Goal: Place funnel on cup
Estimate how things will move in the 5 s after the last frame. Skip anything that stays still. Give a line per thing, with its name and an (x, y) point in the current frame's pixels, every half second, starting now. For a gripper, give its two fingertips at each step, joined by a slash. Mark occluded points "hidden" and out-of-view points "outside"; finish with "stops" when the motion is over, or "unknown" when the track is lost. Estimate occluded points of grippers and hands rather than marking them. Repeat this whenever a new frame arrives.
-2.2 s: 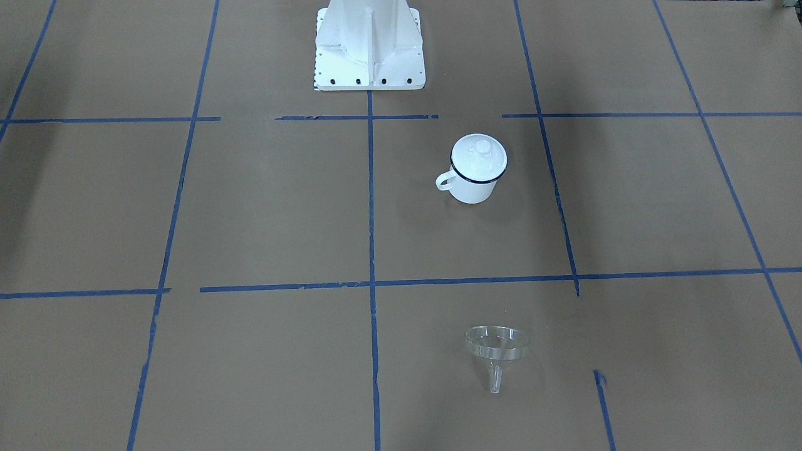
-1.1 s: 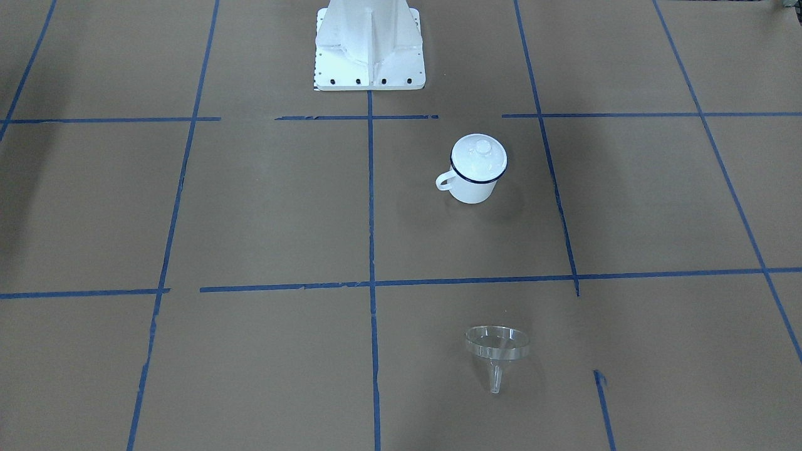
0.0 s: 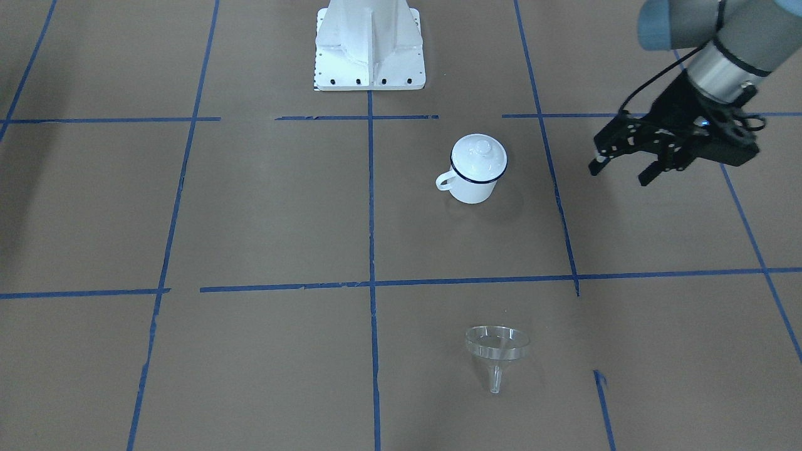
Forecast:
white round lid: (479, 155) (479, 155) (479, 155) (479, 155) (478, 152) (478, 144) (515, 139) (550, 135) (545, 143) (541, 152) (536, 160)
robot's left gripper: (640, 183)/(593, 173) (536, 166)/(491, 167) (508, 153)/(464, 156) (503, 151)/(462, 155) (494, 152)/(477, 154) (493, 138)/(476, 139) (542, 111)/(523, 109) (565, 131)/(548, 129) (554, 156)/(539, 154) stops

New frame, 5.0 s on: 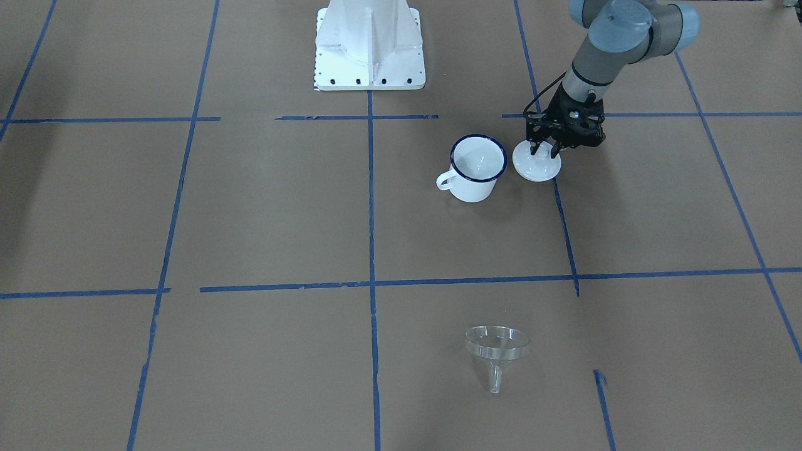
clear funnel: (497, 352) (497, 352) (497, 352) (497, 352) (497, 352) (497, 352) (499, 352) (493, 347) (485, 319) (488, 231) (492, 142)
robot's left gripper: (551, 157)/(534, 155) (560, 150)/(522, 144) (544, 175)/(509, 180) (510, 247)/(496, 263) (497, 306)/(494, 331) (493, 338)/(494, 366) (497, 358)/(498, 368) (505, 371)/(506, 372) (474, 331)/(474, 332) (452, 190)/(451, 191) (455, 130)/(453, 131)

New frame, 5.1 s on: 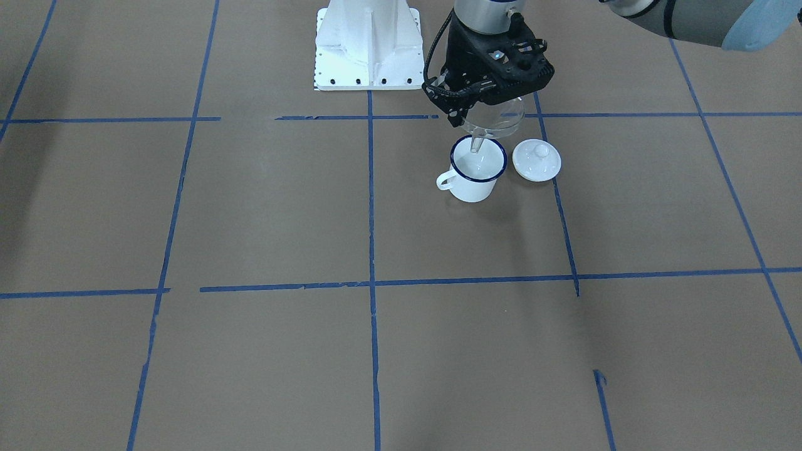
clear funnel: (493, 120) (487, 135) (481, 150) stops
robot's left gripper: (457, 125)/(455, 126) (452, 132)/(450, 133) (451, 155)/(449, 156) (456, 159)/(454, 160) (456, 159)/(454, 159) (466, 155)/(445, 160) (513, 144)/(467, 146) (681, 174)/(627, 168) outside outside outside

